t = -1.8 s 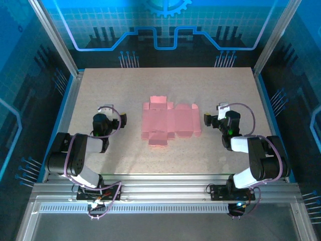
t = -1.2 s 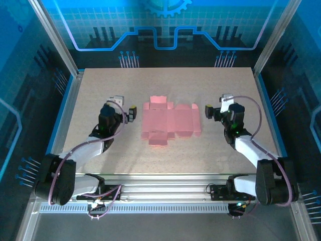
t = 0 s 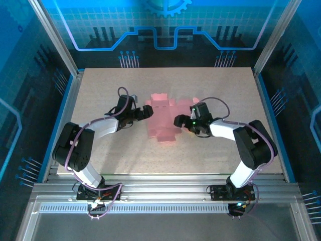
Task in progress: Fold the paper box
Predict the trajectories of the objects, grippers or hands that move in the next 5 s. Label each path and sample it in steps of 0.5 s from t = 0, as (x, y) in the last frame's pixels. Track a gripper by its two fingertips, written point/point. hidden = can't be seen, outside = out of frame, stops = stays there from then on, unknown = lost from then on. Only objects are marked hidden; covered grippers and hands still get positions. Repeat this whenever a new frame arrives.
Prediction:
pink paper box: (172, 117) (179, 110) (186, 104) (184, 104) (177, 108) (176, 110) (175, 111) (172, 114) (165, 120) (162, 123) (162, 123)
robot's left gripper: (137, 116)/(151, 111) (141, 99)/(155, 98) (170, 90)/(176, 91) (171, 99)/(173, 99) (159, 114)/(160, 113) (164, 121)/(165, 118) (157, 121)/(165, 112) (150, 108)/(165, 103) (143, 110)/(158, 107) (146, 114)/(159, 113) (147, 121)/(155, 119)
robot's right gripper: (176, 123)/(188, 127) (189, 106)/(201, 112) (193, 115)/(205, 120) (194, 120)/(206, 126) (185, 124)/(193, 132) (184, 123)/(189, 130) (193, 125)/(193, 125) (194, 112)/(194, 112) (182, 113)/(183, 113) (183, 109)/(183, 108) (192, 105)/(202, 105)

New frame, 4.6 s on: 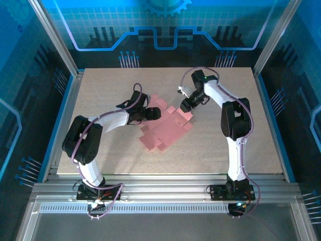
pink paper box: (162, 123) (161, 123) (161, 123) (162, 124) (164, 125) (166, 126) (167, 126) (169, 127) (179, 128) (177, 128) (174, 132)
robot's left gripper: (147, 116)/(158, 115) (147, 121)/(154, 120) (146, 125)/(150, 122) (149, 127)/(154, 124) (148, 129)/(157, 125) (165, 126)/(168, 124) (165, 129)/(168, 128) (164, 128)/(172, 125) (140, 122)/(153, 114) (138, 126)/(150, 117) (141, 127)/(155, 120)
robot's right gripper: (182, 110)/(186, 107) (193, 109)/(202, 112) (180, 129)/(187, 135) (177, 128)/(181, 131) (184, 130)/(185, 130) (189, 128)/(190, 128) (186, 125)/(191, 126) (189, 126)/(189, 126) (199, 120)/(199, 119) (197, 121)/(199, 119) (189, 123)/(200, 120)

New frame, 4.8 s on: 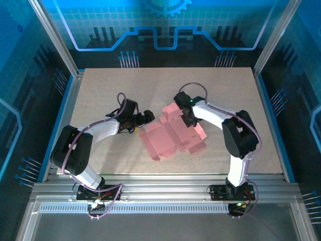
pink paper box: (174, 132) (174, 132) (175, 131) (176, 131) (176, 129) (175, 125) (173, 123) (171, 124) (172, 125) (173, 127) (172, 130)
robot's left gripper: (139, 126)/(152, 118) (147, 126)/(159, 121) (150, 129)/(162, 124) (150, 127)/(163, 122) (147, 126)/(159, 121) (142, 117)/(155, 113) (145, 105)/(152, 105) (152, 109)/(156, 109) (155, 109)/(156, 110) (158, 113)/(158, 113) (162, 118)/(162, 118)
robot's right gripper: (191, 122)/(199, 117) (191, 123)/(200, 122) (194, 124)/(196, 124) (193, 122)/(193, 122) (194, 114)/(194, 114) (192, 110)/(192, 110) (190, 110)/(190, 110) (189, 111)/(189, 111) (190, 111)/(190, 111) (191, 111)/(191, 111) (189, 115)/(189, 115)

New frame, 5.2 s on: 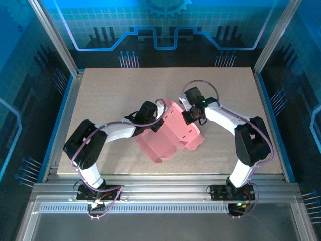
pink paper box: (170, 132) (171, 132) (172, 132) (171, 130) (167, 126) (164, 126) (164, 126) (164, 126) (166, 130) stops
robot's left gripper: (160, 119)/(160, 119) (164, 125)/(164, 125) (165, 128)/(165, 128) (165, 127)/(166, 128) (162, 123)/(169, 129) (145, 105)/(156, 107) (147, 111)/(149, 111) (154, 117)/(156, 117) (155, 123)/(155, 123) stops

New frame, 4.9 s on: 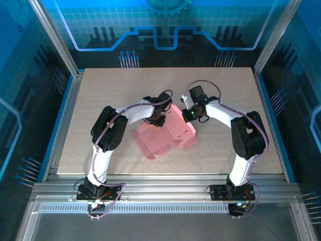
robot's left gripper: (154, 124)/(156, 125) (152, 123)/(155, 123) (152, 115)/(153, 115) (156, 121)/(157, 121) (157, 122)/(160, 121) (154, 98)/(166, 97) (157, 93)/(166, 96) (164, 99)/(168, 101) (167, 105)/(170, 106) (171, 105)/(175, 103) (170, 103)/(173, 100)

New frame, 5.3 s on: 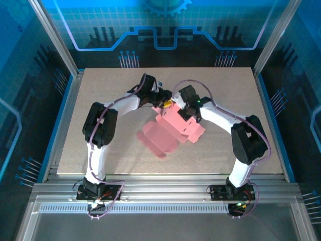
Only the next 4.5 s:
pink paper box: (171, 129) (172, 128) (172, 129) (171, 128) (171, 128) (171, 129) (172, 126) (175, 125) (177, 121) (177, 119)
robot's left gripper: (171, 103)/(174, 99) (171, 103)/(174, 100) (170, 105)/(173, 101) (171, 104)/(172, 102) (171, 104)/(172, 102) (172, 104)/(172, 103) (159, 106)/(169, 95) (133, 101)/(144, 94) (135, 95)/(147, 91) (132, 96)/(144, 91)
robot's right gripper: (185, 110)/(185, 110) (185, 110)/(185, 110) (184, 111)/(184, 111) (183, 111)/(183, 111) (183, 111)/(183, 111) (183, 111)/(183, 110) (186, 110)/(186, 110) (189, 110)/(189, 109) (188, 109)/(188, 108) (184, 102)/(184, 102)

